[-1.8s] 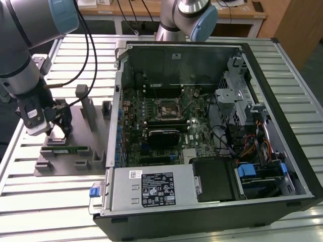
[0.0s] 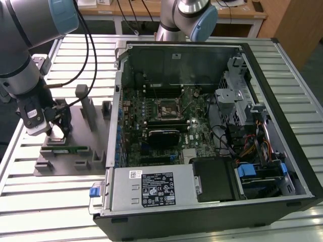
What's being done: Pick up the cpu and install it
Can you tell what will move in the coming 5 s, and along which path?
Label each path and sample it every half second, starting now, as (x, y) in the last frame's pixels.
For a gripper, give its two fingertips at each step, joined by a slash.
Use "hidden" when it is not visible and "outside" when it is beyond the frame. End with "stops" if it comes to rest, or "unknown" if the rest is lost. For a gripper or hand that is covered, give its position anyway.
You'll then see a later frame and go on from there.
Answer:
silver CPU chip: (58, 133) (57, 133) (57, 133) (57, 132) (56, 131) (55, 129) (53, 126) (52, 123) (50, 120) (49, 117) (47, 113)
gripper: (44, 152)/(27, 152) (44, 152)/(26, 152) (44, 152)/(26, 152) (43, 152)/(27, 152) (43, 151)/(27, 152) (42, 150)/(25, 150) (40, 147)/(24, 148) (38, 144)/(22, 145) (37, 141)/(20, 142) (35, 138)/(18, 139) (34, 135)/(16, 136)

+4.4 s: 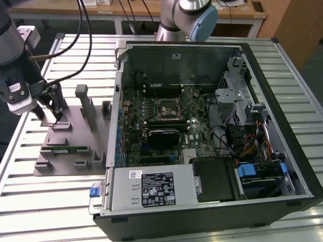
silver CPU chip: (49, 117) (47, 114) (46, 110) (44, 106) (43, 102) (42, 97) (40, 93) (38, 89) (37, 84) (35, 80) (33, 75)
gripper: (35, 139)/(18, 140) (34, 136)/(17, 136) (32, 132)/(15, 133) (31, 129)/(13, 130) (30, 125)/(12, 126) (28, 121)/(10, 123) (27, 117)/(8, 119) (25, 113)/(7, 115) (24, 110)/(5, 112) (22, 105)/(3, 108) (21, 101)/(1, 104)

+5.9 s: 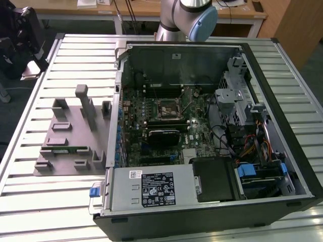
silver CPU chip: (31, 71) (31, 71) (31, 71) (31, 71) (31, 71) (31, 71) (33, 71) (37, 71) (43, 71) (50, 71) (56, 71)
gripper: (18, 96)/outside (18, 96)/outside (19, 97)/outside (19, 97)/outside (19, 98)/outside (19, 98)/outside (20, 98)/outside (24, 98)/(2, 98) (28, 98)/(7, 98) (39, 97)/(18, 98) (45, 97)/(24, 97)

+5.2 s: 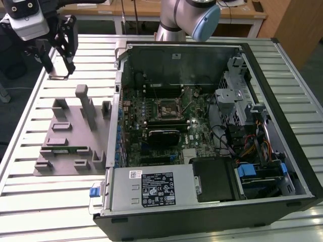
silver CPU chip: (59, 71) (64, 71) (69, 71) (74, 71) (79, 71) (83, 71) (87, 71) (92, 70) (96, 70) (101, 70) (107, 70)
gripper: (47, 97)/(26, 97) (53, 96)/(32, 97) (58, 96)/(37, 96) (64, 96)/(43, 96) (69, 95)/(48, 96) (74, 95)/(54, 96) (79, 95)/(58, 95) (84, 95)/(63, 95) (89, 94)/(68, 95) (95, 94)/(74, 94) (101, 94)/(80, 94)

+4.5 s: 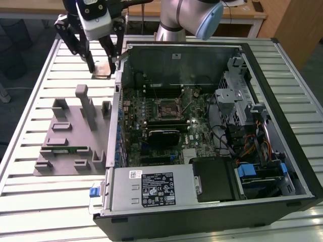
silver CPU chip: (101, 70) (107, 70) (112, 70) (117, 70) (123, 70) (128, 70) (133, 70) (138, 70) (143, 70) (148, 70) (152, 70)
gripper: (95, 94)/(74, 94) (101, 94)/(80, 94) (107, 93)/(86, 94) (112, 93)/(92, 93) (119, 93)/(98, 93) (124, 92)/(104, 93) (130, 92)/(110, 92) (136, 92)/(115, 92) (141, 92)/(121, 92) (147, 91)/(127, 92) (153, 91)/(132, 91)

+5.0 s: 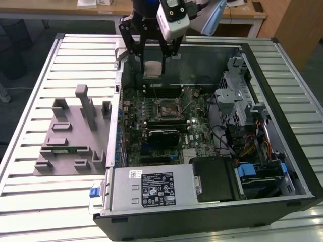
silver CPU chip: (152, 70) (158, 70) (163, 70) (167, 71) (169, 73) (169, 76) (169, 79) (168, 82) (168, 84) (168, 87) (168, 89)
gripper: (153, 91)/(132, 91) (158, 91)/(138, 91) (164, 90)/(144, 91) (170, 90)/(150, 90) (172, 92)/(152, 92) (172, 95)/(153, 95) (172, 97)/(153, 98) (172, 100)/(153, 100) (172, 102)/(153, 103) (172, 104)/(153, 105) (172, 107)/(153, 107)

